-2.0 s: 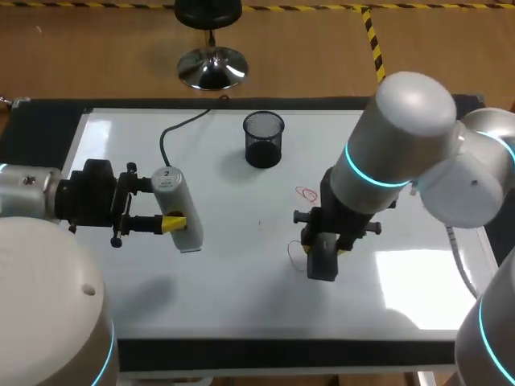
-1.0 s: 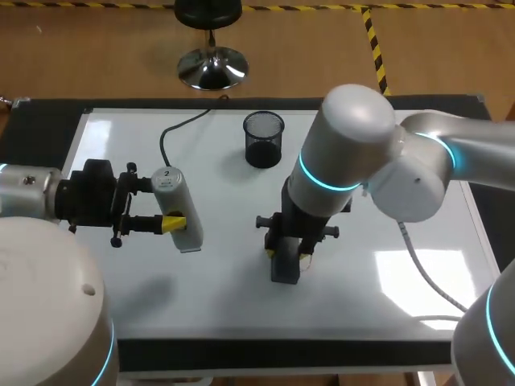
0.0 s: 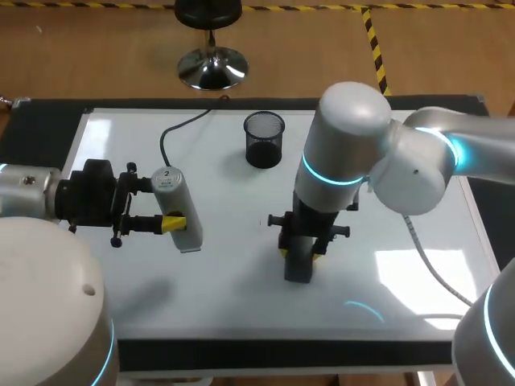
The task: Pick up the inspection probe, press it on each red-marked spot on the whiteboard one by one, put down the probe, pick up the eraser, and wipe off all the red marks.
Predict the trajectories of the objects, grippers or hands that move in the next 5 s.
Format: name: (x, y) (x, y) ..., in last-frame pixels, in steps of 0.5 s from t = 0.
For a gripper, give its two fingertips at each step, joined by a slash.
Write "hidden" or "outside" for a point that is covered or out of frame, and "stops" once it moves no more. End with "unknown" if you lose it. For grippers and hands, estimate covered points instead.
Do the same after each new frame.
dark gray whiteboard eraser: (300, 255) (328, 252) (336, 247) (311, 253) (286, 259) (286, 263) (300, 261) (326, 254) (354, 244) (386, 232) (413, 221)
robot's right gripper: (288, 256)/(310, 259) (315, 252)/(337, 256) (324, 246)/(346, 249) (292, 253)/(316, 255) (269, 260)/(291, 261) (269, 266)/(291, 267) (286, 262)/(309, 264) (313, 256)/(336, 258) (339, 245)/(361, 247) (371, 234)/(394, 235) (397, 220)/(419, 221)

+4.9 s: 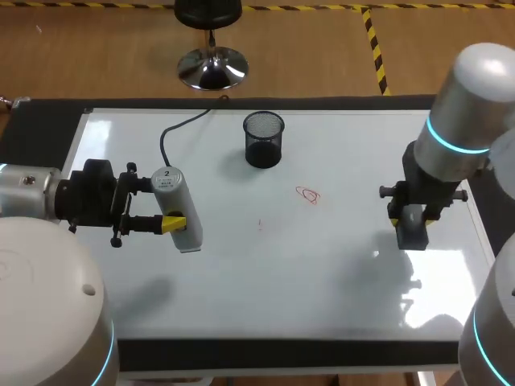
silver cylindrical inspection probe: (179, 209) (179, 209) (179, 208) (183, 199) (198, 178) (225, 166) (253, 158) (274, 157) (291, 157) (296, 155) (301, 157)
dark gray whiteboard eraser: (410, 222) (422, 220) stops
robot's left gripper: (189, 192)/(186, 216) (189, 192)/(186, 216) (189, 190)/(186, 215) (194, 184)/(191, 208) (206, 161)/(202, 183) (236, 151)/(232, 170) (264, 143)/(260, 162) (285, 142)/(282, 161) (301, 143)/(299, 162) (306, 141)/(305, 159) (310, 143)/(309, 160)
robot's right gripper: (394, 223)/(417, 225) (407, 219)/(429, 221) stops

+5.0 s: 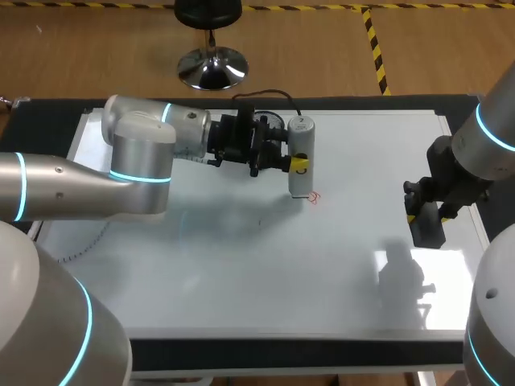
silver cylindrical inspection probe: (301, 157) (303, 160) (304, 163) (305, 163) (306, 164) (308, 164) (309, 165) (309, 165) (308, 165) (309, 165) (312, 162)
robot's left gripper: (310, 143)/(309, 160) (311, 146)/(311, 163) (314, 148)/(314, 165) (319, 150)/(319, 166) (316, 152)/(316, 168) (313, 153)/(314, 170) (317, 153)/(318, 170) stops

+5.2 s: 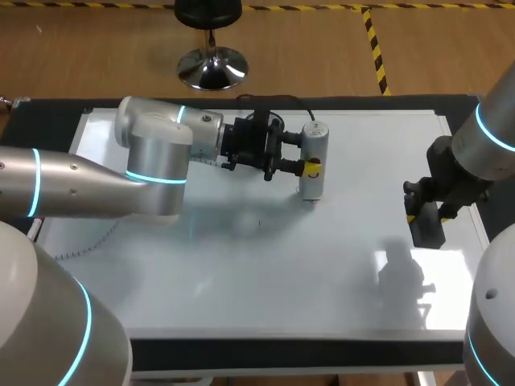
silver cylindrical inspection probe: (313, 160) (310, 150) (294, 152) (268, 155) (239, 156) (220, 157) (201, 158) (194, 158) stops
dark gray whiteboard eraser: (425, 220) (425, 220) (425, 220) (425, 220) (425, 220) (425, 220) (425, 220) (407, 216) (378, 211) (347, 206) (317, 201)
robot's left gripper: (322, 147)/(322, 165) (320, 136)/(319, 154) (305, 138)/(304, 156) (280, 139)/(279, 158) (243, 139)/(243, 158) (214, 138)/(216, 157) (202, 142)/(204, 161) stops
robot's right gripper: (408, 220)/(430, 222) (408, 220)/(430, 222) (408, 220)/(430, 222) (408, 220)/(430, 222) (408, 220)/(430, 222) (408, 220)/(430, 222) (408, 220)/(430, 222) (398, 217)/(420, 219) (363, 211)/(384, 211) (333, 208)/(354, 207) (299, 204)/(321, 202)

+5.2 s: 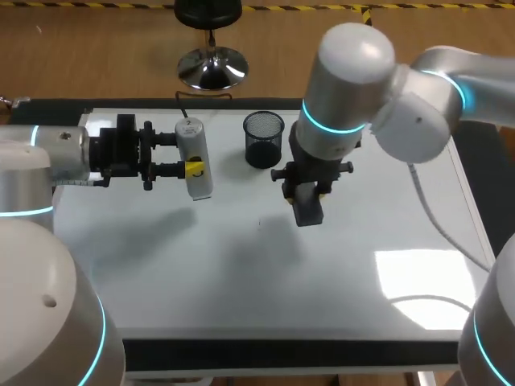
dark gray whiteboard eraser: (305, 199) (299, 198) (293, 196) (298, 194) (318, 188) (337, 184) (329, 185) (306, 192) (302, 194) (303, 194) (329, 190)
robot's right gripper: (292, 201)/(314, 199) (283, 197)/(304, 195) (279, 198)/(299, 195) (284, 198)/(304, 196) (305, 193)/(325, 193) (333, 185)/(353, 186) (312, 189)/(333, 187) (290, 197)/(311, 195) (285, 201)/(305, 199) (291, 197)/(311, 196) (318, 192)/(337, 193)

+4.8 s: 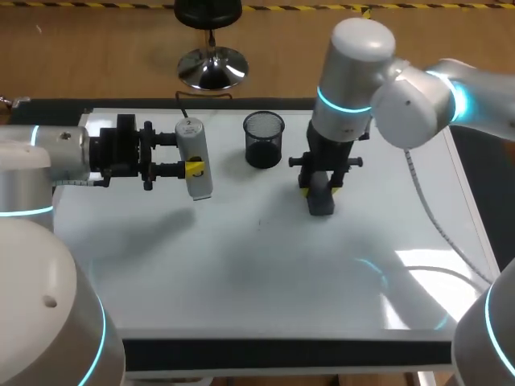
dark gray whiteboard eraser: (319, 191) (343, 189) (367, 189) (393, 192) (416, 197) (426, 203) (424, 208) (420, 207) stops
robot's right gripper: (307, 195)/(327, 195) (330, 191)/(350, 191) (354, 193)/(375, 192) (380, 195)/(400, 194) (403, 199)/(424, 198) (414, 204)/(434, 204) (409, 209)/(429, 209) (399, 205)/(431, 204) (392, 199)/(430, 195) (367, 204)/(404, 194) (342, 204)/(375, 192)

